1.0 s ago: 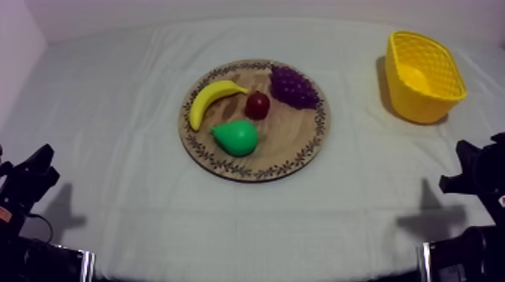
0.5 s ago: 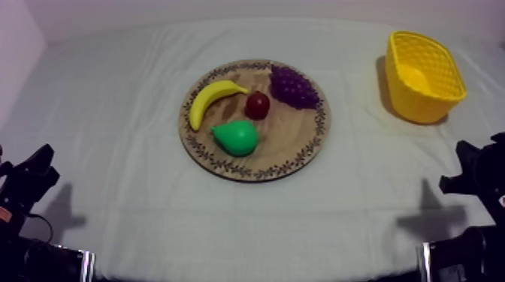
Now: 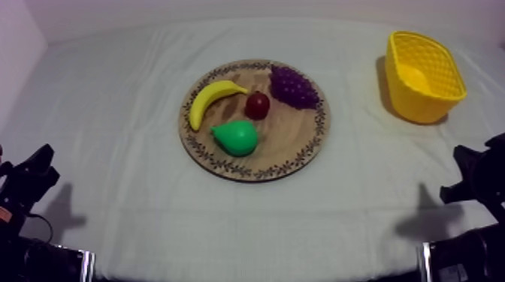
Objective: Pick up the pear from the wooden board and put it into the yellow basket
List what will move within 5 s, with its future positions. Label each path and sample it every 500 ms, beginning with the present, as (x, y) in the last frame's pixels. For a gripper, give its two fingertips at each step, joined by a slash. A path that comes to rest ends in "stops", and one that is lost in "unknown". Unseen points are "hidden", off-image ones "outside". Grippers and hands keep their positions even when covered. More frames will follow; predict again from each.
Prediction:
green pear: (236, 138) (236, 138) (236, 138) (236, 138) (236, 138) (236, 138) (236, 138) (236, 138) (236, 138) (234, 124) (253, 62)
robot's right gripper: (465, 148)/(465, 148) (449, 142)/(450, 142) (429, 103)/(429, 103) (369, 59)/(369, 58) (282, 66)/(287, 49) (265, 110)/(282, 53) (246, 148)/(262, 94) (227, 156)/(244, 109) (227, 151)/(238, 119) (222, 137)/(235, 103) (232, 75)/(259, 40)

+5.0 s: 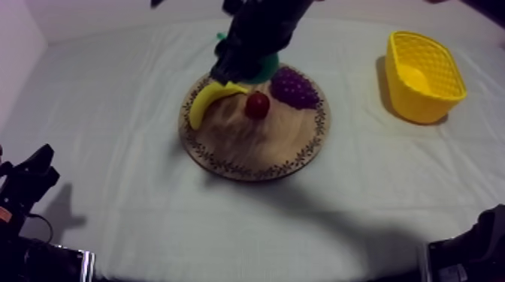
green pear: (253, 62) (335, 15) (424, 8) (432, 41) (428, 58) (422, 71) (417, 79) stops
robot's right gripper: (232, 75)/(259, 40) (314, 14)/(348, 2) (406, 2)/(435, 2) (418, 35)/(445, 35) (410, 63)/(446, 63) (413, 50)/(450, 50) (432, 18)/(452, 19) (468, 10)/(469, 11) (480, 70)/(480, 70) (461, 137)/(462, 137) (454, 144)/(455, 144)

